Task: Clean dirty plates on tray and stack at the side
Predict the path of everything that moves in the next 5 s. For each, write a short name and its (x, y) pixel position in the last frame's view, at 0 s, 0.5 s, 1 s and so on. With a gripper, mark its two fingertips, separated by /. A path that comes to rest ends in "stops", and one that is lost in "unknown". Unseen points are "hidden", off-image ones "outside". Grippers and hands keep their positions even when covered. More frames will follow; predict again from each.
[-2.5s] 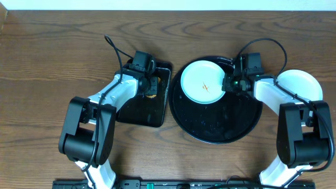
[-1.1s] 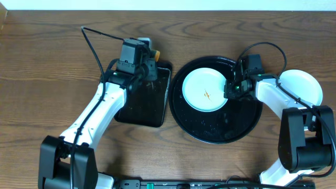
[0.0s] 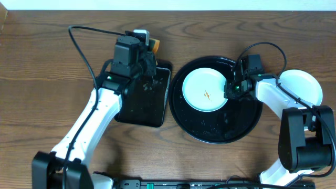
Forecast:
pale green plate: (205, 90) (205, 90) (205, 90) (205, 90) (205, 90) (203, 93) (201, 97) (199, 94) (197, 91) (206, 82) (215, 74)
green and yellow sponge: (151, 49) (155, 76) (163, 86) (166, 81) (174, 73) (193, 84) (205, 94) (178, 84) (151, 74) (150, 80) (149, 85)
robot's left gripper: (150, 55)/(151, 55) (153, 82)/(154, 82) (165, 88)/(166, 88) (167, 81)/(168, 81) (170, 72)/(171, 72) (204, 95)/(205, 95) (207, 102)/(208, 102) (182, 85)/(183, 85) (150, 75)/(151, 75) (145, 84)/(146, 84) (145, 87)/(147, 87)
robot's right gripper: (228, 93)/(228, 93) (228, 93)/(228, 93) (228, 93)/(228, 93) (228, 93)/(228, 93) (228, 93)/(228, 93) (223, 96)/(223, 96) (221, 97)/(221, 97) (221, 97)/(221, 97) (219, 85)/(219, 85) (241, 64)/(241, 64) (236, 57)/(236, 57)

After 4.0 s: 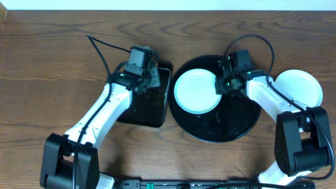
pale green plate: (197, 91) (206, 82) (215, 74) (240, 77) (268, 83) (297, 89) stops
green and yellow sponge: (151, 74) (150, 80) (149, 85) stops
robot's left gripper: (150, 75)/(151, 75) (145, 84)/(146, 84) (145, 87)/(147, 87) (145, 87)/(147, 87) (145, 88)/(146, 88) (145, 89)/(146, 89) (139, 88)/(151, 90) (144, 83)/(149, 85) (145, 77)/(151, 78) (138, 61)/(152, 63) (108, 109)/(127, 106)
robot's right gripper: (219, 85)/(219, 85) (241, 64)/(241, 64) (236, 57)/(236, 57) (248, 56)/(248, 56) (309, 77)/(309, 77) (333, 93)/(334, 93) (303, 80)/(310, 85) (274, 78)/(281, 81) (269, 80)/(275, 82) (248, 80)/(257, 80) (228, 97)/(251, 94)

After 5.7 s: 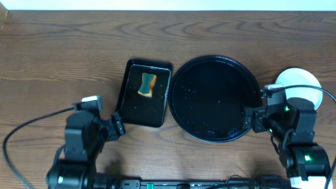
robot's left gripper: (96, 115)/(120, 112) (94, 116)/(118, 113) (94, 116)/(118, 113) (94, 116)/(118, 113) (94, 116)/(118, 113) (94, 116)/(118, 113) (94, 116)/(118, 113) (94, 116)/(118, 113) (93, 114)/(116, 110) (95, 108)/(118, 107) (95, 108)/(118, 107)
robot's right gripper: (241, 105)/(270, 100) (242, 105)/(271, 100) (244, 107)/(274, 102) (251, 100)/(285, 95) (242, 108)/(272, 103) stops

